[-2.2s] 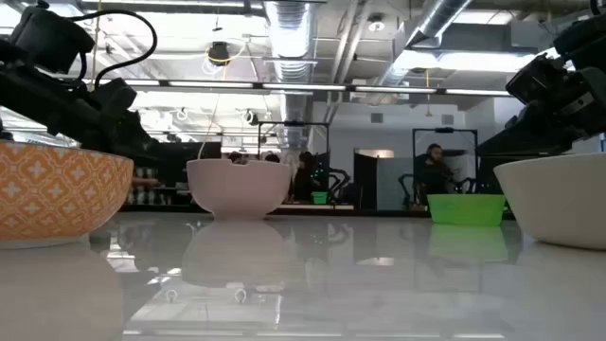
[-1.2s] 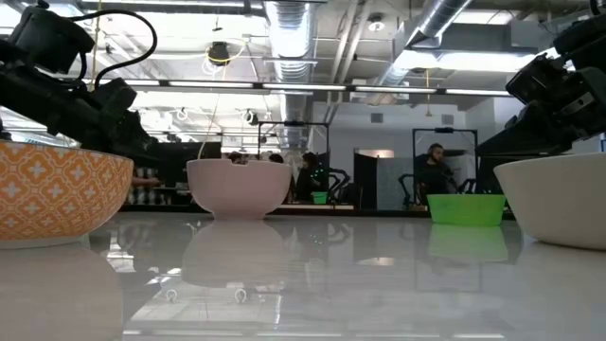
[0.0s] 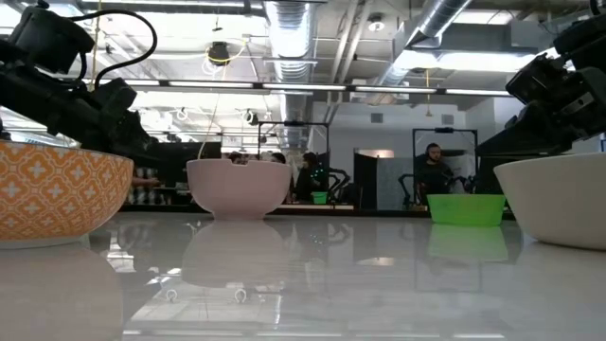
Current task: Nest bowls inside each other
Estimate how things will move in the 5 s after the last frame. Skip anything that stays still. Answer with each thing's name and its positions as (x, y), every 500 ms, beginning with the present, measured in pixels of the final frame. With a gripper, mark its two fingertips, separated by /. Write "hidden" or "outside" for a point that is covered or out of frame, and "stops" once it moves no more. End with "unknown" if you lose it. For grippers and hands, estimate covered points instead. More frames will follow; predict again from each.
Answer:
white bowl: (580, 200) (580, 200) (580, 200) (580, 200) (580, 200) (580, 200) (579, 199) (567, 178) (485, 104) (312, 99) (251, 114)
right gripper: (476, 150)/(479, 154) (464, 115)/(468, 119) (482, 52)/(490, 62) (527, 63)/(543, 66) (555, 128)/(576, 118) (565, 170)/(583, 165) (573, 194)/(587, 190) (566, 179)/(573, 176) (481, 102)/(489, 100) (336, 90)/(342, 93) (273, 117)/(278, 120)

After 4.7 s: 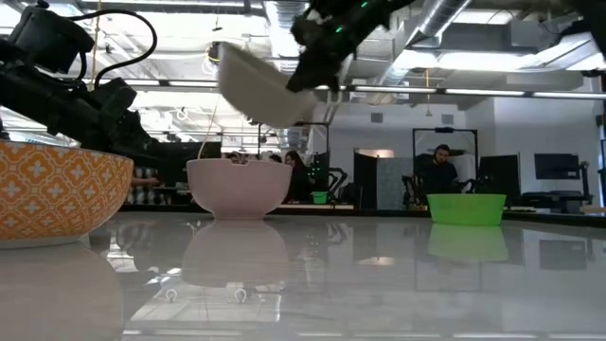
white bowl: (265, 87) (242, 132) (239, 151) (239, 170) hidden hidden hidden hidden hidden hidden hidden
orange patterned bowl: (40, 193) (40, 193) (40, 193) (40, 193) (40, 193) (40, 193) (40, 193) (40, 193) (40, 193) (40, 189) (59, 118)
right gripper: (287, 87)/(293, 92) (264, 136)/(269, 139) (261, 155)/(266, 157) (260, 158)/(268, 163) (259, 156)/(273, 161) (260, 145)/(270, 150) (208, 92)/(217, 87) (59, 14)/(85, 24) (47, 172)/(64, 147) (45, 239)/(55, 216) (26, 140)/(38, 131)

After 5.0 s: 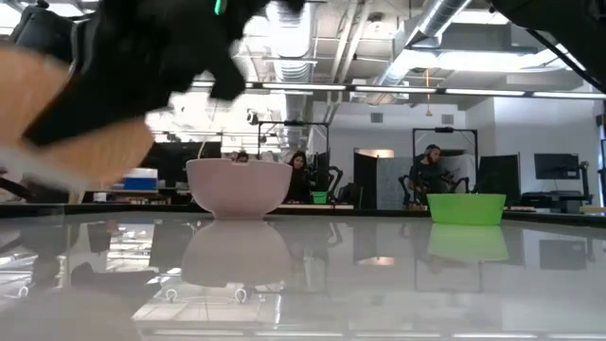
orange patterned bowl: (59, 118) (223, 80) (234, 127) (243, 165) hidden hidden hidden hidden hidden hidden hidden
right gripper: (26, 140)/(38, 131) (209, 83)/(214, 77) (223, 132)/(227, 127) (234, 173)/(238, 168) (235, 180)/(239, 174) (237, 187)/(241, 181) (239, 167)/(244, 161) (297, 140)/(303, 135) (360, 134)/(364, 128) (446, 153)/(451, 148) (473, 170)/(471, 165)

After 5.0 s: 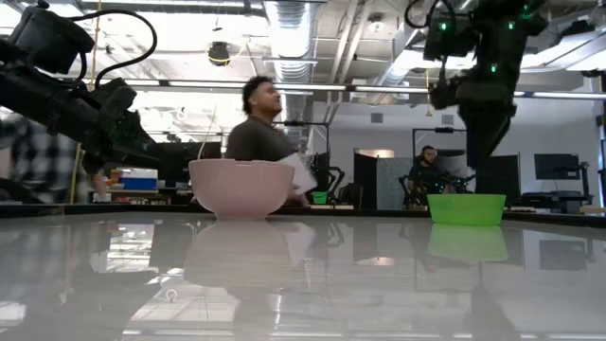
green bowl: (466, 209) (465, 207) (458, 198) (362, 119) (250, 114) (246, 139) (244, 160) (247, 162) (250, 158) (248, 164) (246, 169)
right gripper: (473, 170)/(471, 165) (457, 206)/(462, 199) (451, 211)/(454, 205) (347, 124)/(352, 117) (232, 118)/(237, 114) (232, 146)/(237, 142) (233, 169)/(238, 165) (238, 171)/(243, 168) (241, 166)/(247, 160) (244, 161)/(251, 157) (274, 119)/(281, 116)

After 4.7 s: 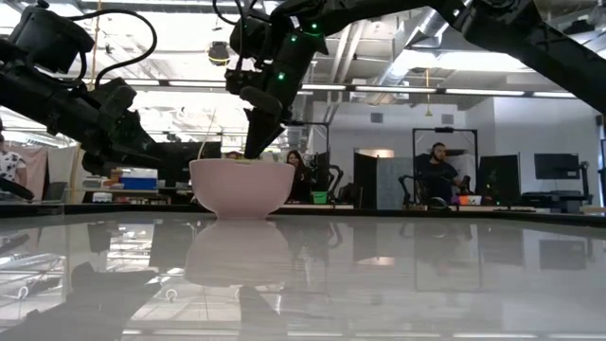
right gripper: (245, 159)/(253, 156) (293, 92)/(301, 89) (341, 25)/(348, 21) (400, 40)/(409, 51) (461, 77)/(473, 105) (491, 114)/(506, 145) (476, 144)/(487, 157) (469, 153)/(472, 159) stops

